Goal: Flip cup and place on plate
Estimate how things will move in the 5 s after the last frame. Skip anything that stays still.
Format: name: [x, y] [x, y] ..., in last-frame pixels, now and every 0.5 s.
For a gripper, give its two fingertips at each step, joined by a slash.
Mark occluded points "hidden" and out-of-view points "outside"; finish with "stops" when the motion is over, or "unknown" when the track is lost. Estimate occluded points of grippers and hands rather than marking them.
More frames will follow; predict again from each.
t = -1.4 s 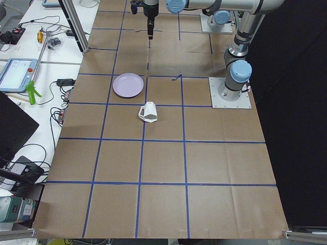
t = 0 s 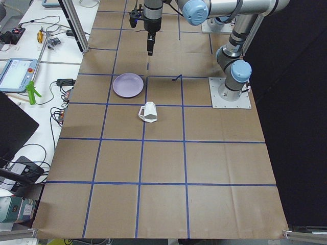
white faceted cup: [148, 112] [148, 112] [148, 112] [148, 112] [148, 112] [148, 112] [148, 111] [148, 110] [145, 107] [136, 102] [132, 92]
black robot gripper: [150, 56]/[150, 53] [152, 78]/[152, 75] [153, 101]/[153, 97] [153, 111]/[153, 106] [151, 113]/[151, 106] [150, 114]/[150, 106] [150, 113]/[150, 107] [150, 110]/[150, 106] [146, 107]/[146, 105] [135, 104]/[135, 102] [133, 90]/[133, 88]

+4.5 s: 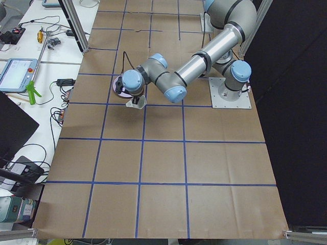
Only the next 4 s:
white faceted cup: [136, 102] [132, 92] [129, 82] [131, 81] stops
black robot gripper: [135, 104]/[135, 102] [133, 90]/[133, 88] [131, 77]/[131, 75] [134, 75]/[134, 73] [134, 77]/[136, 72] [137, 65]/[140, 60] [141, 52]/[143, 45] [144, 43]/[146, 37] [144, 42]/[146, 36]

